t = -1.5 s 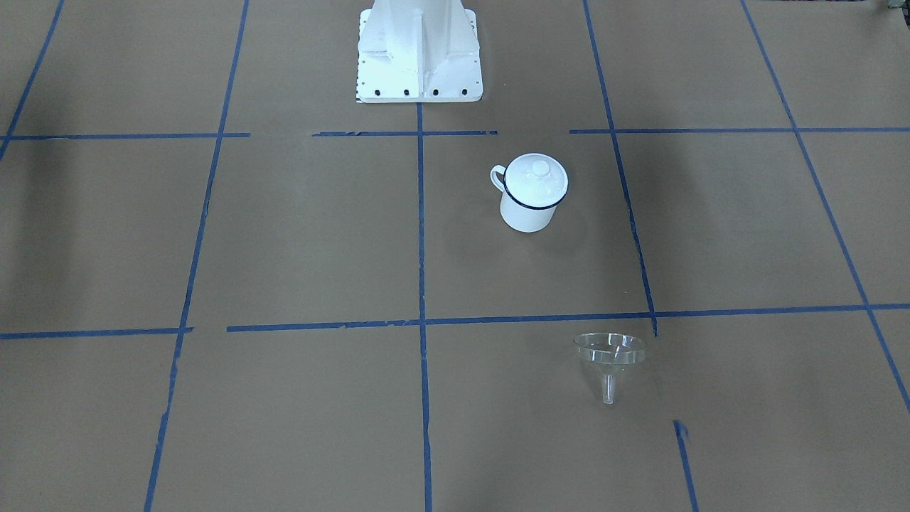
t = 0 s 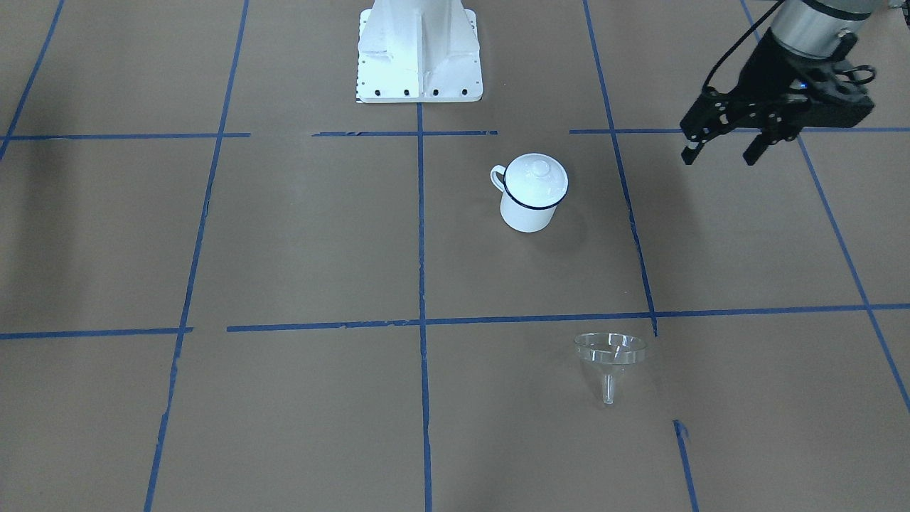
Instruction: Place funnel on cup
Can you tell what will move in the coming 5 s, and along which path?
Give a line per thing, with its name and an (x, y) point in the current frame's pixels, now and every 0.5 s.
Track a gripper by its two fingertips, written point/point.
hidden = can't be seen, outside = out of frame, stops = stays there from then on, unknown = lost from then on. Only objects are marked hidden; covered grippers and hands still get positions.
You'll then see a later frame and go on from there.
white round lid: (536, 178) (536, 178) (536, 178) (536, 178) (536, 178) (536, 178) (548, 177) (575, 175) (600, 175) (605, 191) (609, 207)
robot's left gripper: (742, 164)/(685, 163) (643, 182)/(589, 181) (589, 169)/(539, 171) (564, 161)/(519, 164) (559, 166)/(522, 169) (561, 171)/(524, 174) (557, 173)/(526, 175) (555, 169)/(536, 170) (623, 164)/(600, 166) (675, 180)/(653, 181) (647, 206)/(629, 208)

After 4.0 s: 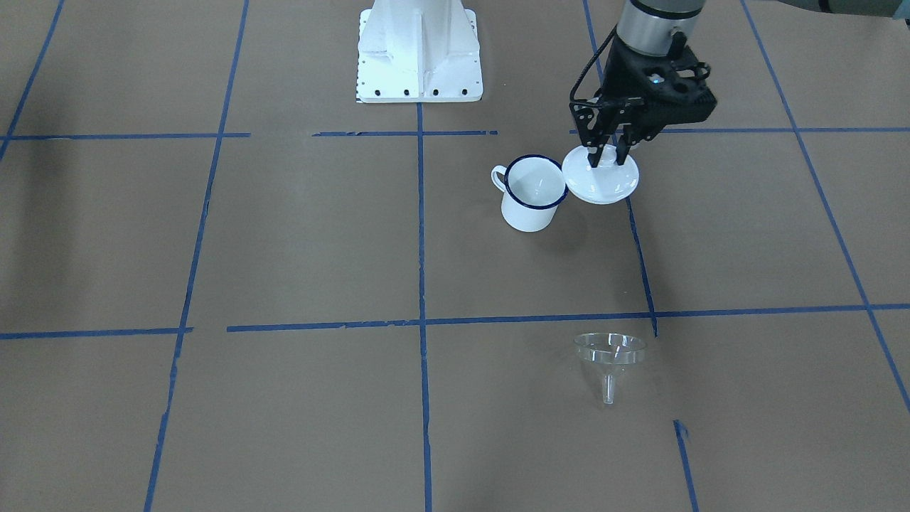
white round lid: (600, 174) (604, 190) (609, 206) (613, 221) (610, 226) stops
clear funnel: (609, 360) (609, 360) (609, 360) (609, 360) (609, 360) (609, 360) (609, 360) (609, 360) (609, 360) (609, 360) (625, 333)
robot's left gripper: (614, 164)/(592, 166) (673, 177)/(651, 178) (651, 205)/(632, 207) (628, 214)/(610, 216) (634, 218)/(601, 222) (652, 212)/(605, 217) (662, 241)/(626, 262) (634, 297)/(619, 334) (612, 322)/(602, 361) (617, 344)/(609, 381) (615, 365)/(613, 371)

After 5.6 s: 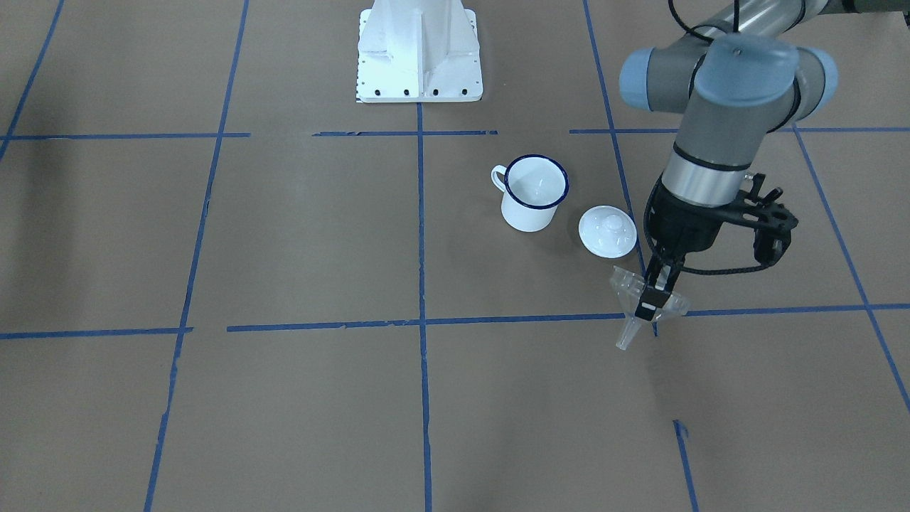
clear funnel: (644, 302) (615, 235) (586, 168) (567, 145) (554, 145) (544, 164) (539, 176) stops
robot's left gripper: (645, 313)/(643, 317) (636, 222)/(633, 226) (573, 159)/(568, 163) (538, 149)/(533, 152) (530, 153)/(524, 157) (542, 151)/(513, 167) (550, 153)/(502, 177) (611, 169)/(556, 190) (813, 182)/(742, 199) outside outside

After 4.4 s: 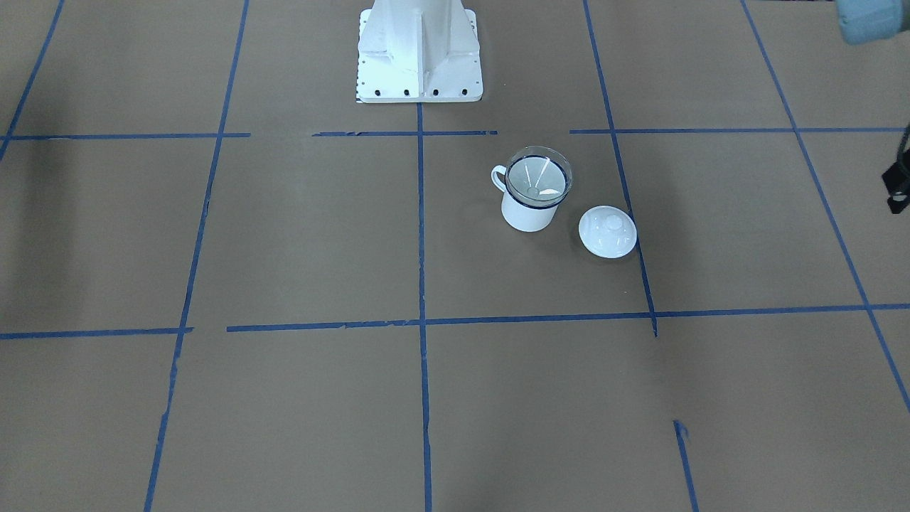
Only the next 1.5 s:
robot's left gripper: outside/(894, 209) outside outside outside

